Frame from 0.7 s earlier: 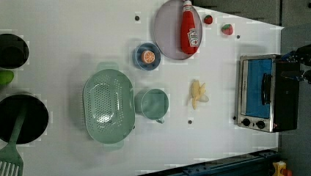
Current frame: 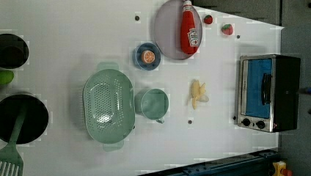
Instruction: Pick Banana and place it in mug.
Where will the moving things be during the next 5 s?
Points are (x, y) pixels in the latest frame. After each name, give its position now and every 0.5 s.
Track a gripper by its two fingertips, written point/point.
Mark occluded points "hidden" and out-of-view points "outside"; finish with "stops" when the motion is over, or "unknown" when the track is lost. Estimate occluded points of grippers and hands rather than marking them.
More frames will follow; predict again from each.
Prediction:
peeled toy banana: (198, 93) (198, 93) (198, 93) (197, 93) (195, 92) (197, 89) (201, 98) (202, 102) (202, 101) hidden hidden
robot gripper: (299, 90)/(299, 92) (263, 91)/(263, 92) (227, 91)/(227, 93) (202, 94)/(202, 96) (191, 100)/(191, 102) (203, 95)/(203, 97) (226, 97)/(226, 98) (232, 101)/(232, 103) (200, 116)/(200, 118) (175, 115)/(175, 115) (155, 107)/(156, 104)

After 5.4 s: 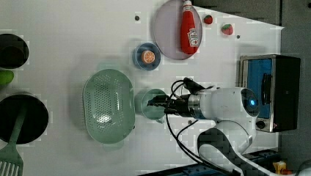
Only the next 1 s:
robot gripper: (147, 105)/(153, 99) (169, 97)/(173, 92) (238, 96)/(242, 93)

